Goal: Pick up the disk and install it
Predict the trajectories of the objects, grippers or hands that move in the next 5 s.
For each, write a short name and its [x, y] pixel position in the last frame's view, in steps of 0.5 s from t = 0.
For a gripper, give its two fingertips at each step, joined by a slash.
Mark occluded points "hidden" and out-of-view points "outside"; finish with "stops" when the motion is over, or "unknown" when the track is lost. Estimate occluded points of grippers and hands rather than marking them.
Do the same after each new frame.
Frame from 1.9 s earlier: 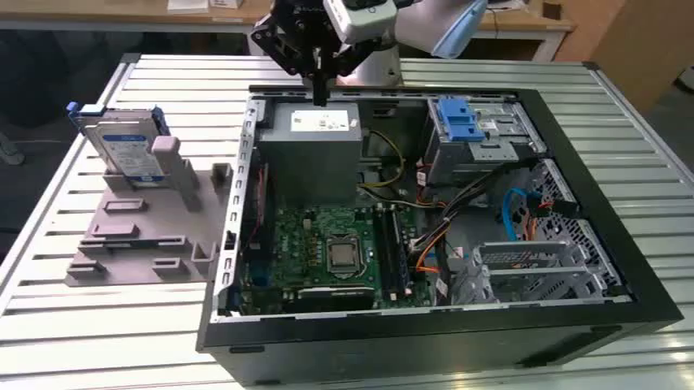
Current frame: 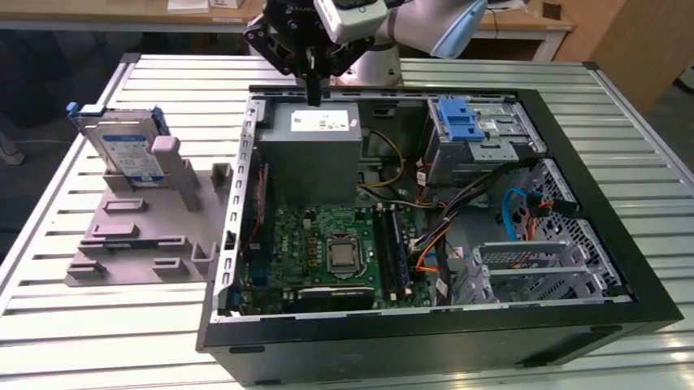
gripper: [321, 105]/[321, 105] [317, 105]/[317, 105] [314, 105]/[313, 105] [311, 105]/[310, 105] [307, 106]/[307, 106] [304, 106]/[304, 106] [301, 106]/[301, 106] [298, 106]/[297, 106] [294, 106]/[294, 106] [289, 106]/[289, 106] [284, 106]/[283, 106]

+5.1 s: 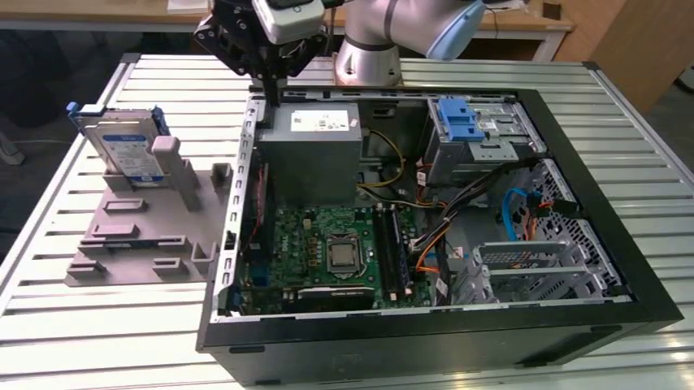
gripper: [282, 106]/[282, 106] [276, 106]/[276, 106] [271, 107]/[270, 107] [265, 107]/[265, 107] [258, 107]/[258, 107] [248, 106]/[248, 106] [238, 105]/[238, 105] [228, 104]/[228, 104] [221, 102]/[220, 102] [215, 100]/[214, 100] [209, 99]/[209, 99]

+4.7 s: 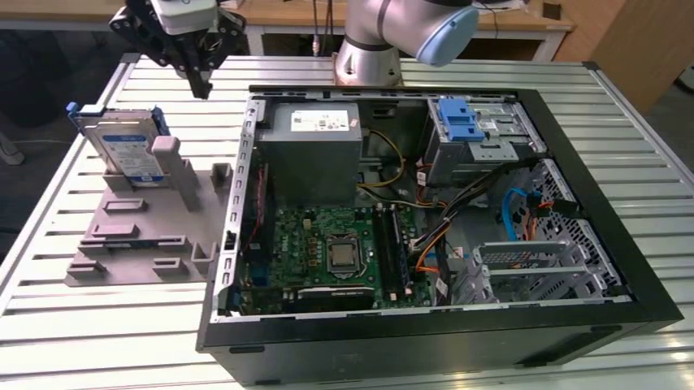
gripper: [213, 99]/[212, 99] [207, 99]/[207, 99] [202, 99]/[202, 99] [197, 98]/[197, 98] [193, 98]/[192, 98] [188, 98]/[187, 98] [180, 97]/[179, 97] [171, 96]/[170, 96] [159, 95]/[159, 95] [148, 98]/[147, 98] [139, 100]/[139, 100]

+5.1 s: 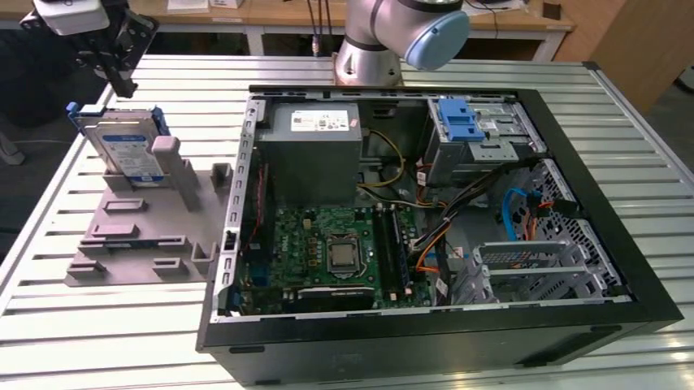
gripper: [138, 100]/[137, 100] [130, 100]/[130, 100] [123, 100]/[123, 100] [117, 101]/[117, 101] [110, 101]/[110, 101] [104, 102]/[103, 102] [99, 102]/[98, 102] stops

